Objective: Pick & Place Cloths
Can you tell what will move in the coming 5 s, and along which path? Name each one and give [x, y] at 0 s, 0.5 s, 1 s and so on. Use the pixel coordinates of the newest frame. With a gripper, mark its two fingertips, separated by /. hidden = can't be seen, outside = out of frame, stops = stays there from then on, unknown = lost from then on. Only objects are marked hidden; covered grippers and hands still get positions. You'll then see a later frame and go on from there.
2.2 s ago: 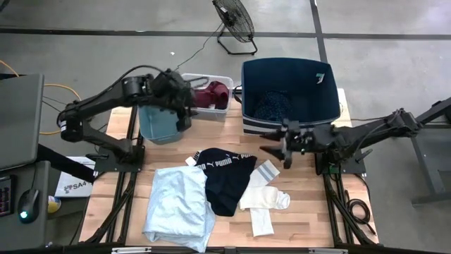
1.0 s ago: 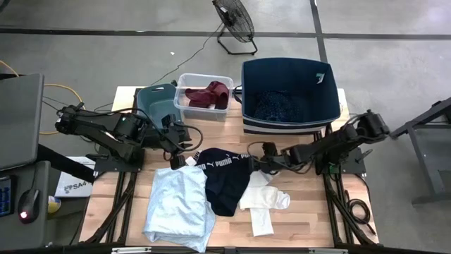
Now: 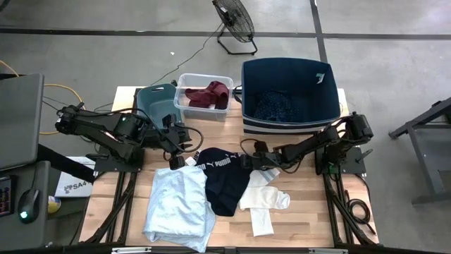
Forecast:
navy Puma underwear: [225, 178] [226, 176] [227, 173] [238, 169] [258, 161] [265, 156] [272, 150] [275, 148] [274, 151] [271, 153] [266, 152]
light blue folded cloth: [180, 207] [180, 207] [181, 207] [189, 205] [204, 200] stops
robot's left gripper: [191, 140]/[192, 144] [192, 140]/[192, 144] [195, 140]/[196, 144] [209, 137]/[210, 142] [231, 135]/[235, 149] [256, 135]/[261, 149] [268, 139]/[272, 153] [274, 140]/[279, 154] [274, 135]/[279, 149] [274, 135]/[279, 148] [276, 141]/[276, 142]
robot's right gripper: [239, 162]/[247, 163] [239, 165]/[239, 165] [237, 161]/[237, 161] [257, 150]/[257, 150] [287, 144]/[287, 144] [299, 147]/[299, 147] [291, 132]/[291, 132] [284, 127]/[284, 127] [283, 136]/[283, 136] [277, 141]/[277, 141] [278, 141]/[278, 141]

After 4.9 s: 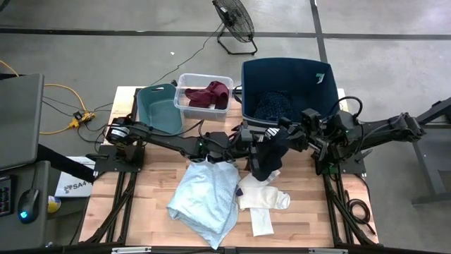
navy Puma underwear: [268, 152] [258, 148] [235, 135] [212, 102] [204, 79] [202, 81] [201, 91] [200, 96] stops
robot's left gripper: [276, 142]/[276, 142] [269, 141]/[269, 141] [239, 120]/[239, 120] [210, 73]/[210, 73] [204, 45]/[204, 45] [210, 54]/[210, 54] [209, 74]/[209, 74] [207, 88]/[207, 88] [210, 99]/[210, 99] [206, 93]/[213, 96] [205, 89]/[213, 93]
robot's right gripper: [277, 141]/[277, 141] [295, 143]/[286, 137] [290, 130]/[282, 120] [282, 120]/[279, 113] [276, 122]/[274, 115] [276, 117]/[275, 110] [276, 116]/[276, 110] [276, 116]/[275, 110] [274, 118]/[274, 112] [274, 122]/[273, 116] [273, 133]/[270, 126]

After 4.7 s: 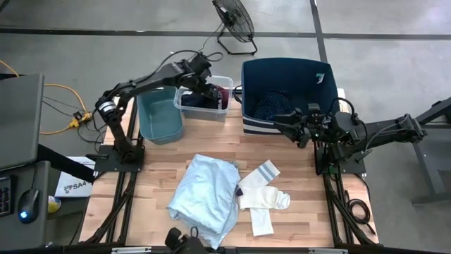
white sock with grey stripes: [258, 186] [258, 186] [258, 186] [258, 186] [258, 186] [258, 186] [258, 182] [259, 171] [263, 160] [270, 148] [272, 145]
robot's left gripper: [205, 89]/[213, 92] [205, 93]/[213, 98] [209, 116]/[215, 125] [210, 127]/[216, 138] [210, 127]/[216, 138] [210, 127]/[216, 138] [210, 127]/[216, 137] [219, 127]/[225, 137] [231, 126]/[236, 136] [255, 130]/[259, 142] [266, 131]/[269, 145]
robot's right gripper: [274, 124]/[272, 117] [273, 147]/[270, 140] [272, 173]/[275, 167] [262, 178]/[269, 171] [261, 178]/[269, 171] [267, 173]/[268, 172] [268, 176]/[268, 176] [264, 169]/[264, 169] [273, 146]/[273, 146] [281, 137]/[281, 137] [282, 139]/[282, 139]

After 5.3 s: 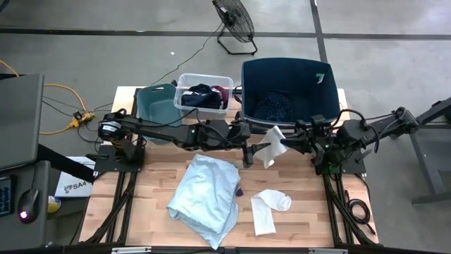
white sock with grey stripes: [272, 146] [271, 151] [271, 155] [271, 154] [259, 141] [217, 112] [185, 91] [170, 83] [166, 96] [162, 109] [160, 120]
robot's left gripper: [268, 130]/[271, 144] [276, 140]/[277, 154] [276, 148]/[277, 150] [277, 149]/[277, 149] [262, 136]/[262, 136] [211, 98]/[211, 98] [181, 73]/[181, 73] [172, 66]/[172, 66] [160, 67]/[160, 67] [159, 89]/[159, 89] [156, 104]/[156, 104]
robot's right gripper: [281, 141]/[281, 141] [278, 142]/[278, 142] [278, 142]/[277, 142] [282, 143]/[280, 140] [299, 141]/[290, 131] [294, 135]/[288, 125] [291, 123]/[289, 115] [291, 121]/[289, 114] [289, 121]/[288, 114] stops

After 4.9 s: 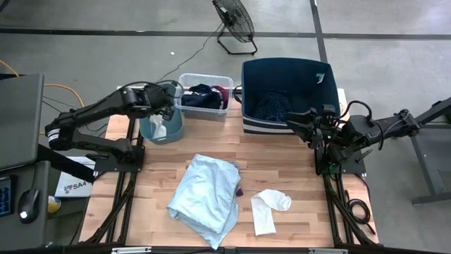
plain white sock: [268, 209] [268, 209] [268, 209] [268, 209] [268, 209] [268, 209] [267, 209] [265, 210] [259, 200] [254, 179] [258, 163]
robot's left gripper: [156, 102]/[156, 102] [158, 106]/[158, 106] [154, 109]/[157, 109] [157, 103]/[165, 104] [175, 111]/[179, 113] [184, 118]/[188, 121] [185, 121]/[189, 124] [185, 121]/[189, 125] [189, 120]/[192, 123] [212, 123]/[214, 127] [245, 134]/[245, 141]
robot's right gripper: [286, 122]/[286, 115] [286, 125]/[285, 117] [286, 129]/[284, 120] [286, 143]/[282, 135] [280, 189]/[276, 177] [273, 198]/[272, 184] [263, 210]/[261, 196] [262, 204]/[261, 197] [260, 201]/[260, 200] [259, 169]/[259, 169] [262, 140]/[262, 140]

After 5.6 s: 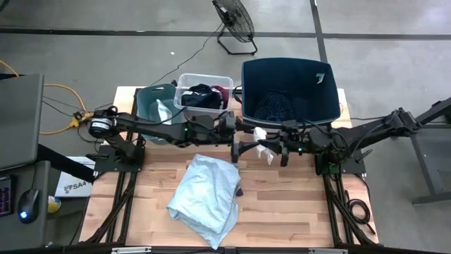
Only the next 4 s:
plain white sock: [263, 145] [257, 142] [257, 140] [258, 137] [222, 113] [183, 110] [163, 119] [159, 121] [159, 120]
robot's left gripper: [257, 127]/[259, 143] [261, 132]/[262, 148] [261, 140]/[261, 144] [261, 143]/[261, 143] [234, 118]/[234, 118] [178, 104]/[178, 104] [154, 108]/[155, 108] [156, 115]/[157, 115] [155, 113]/[163, 115]
robot's right gripper: [258, 141]/[258, 141] [257, 140]/[257, 140] [257, 139]/[257, 139] [260, 140]/[260, 136] [275, 137]/[272, 127] [275, 132]/[274, 122] [274, 128]/[274, 119] [274, 127]/[275, 118] [273, 135]/[272, 126]

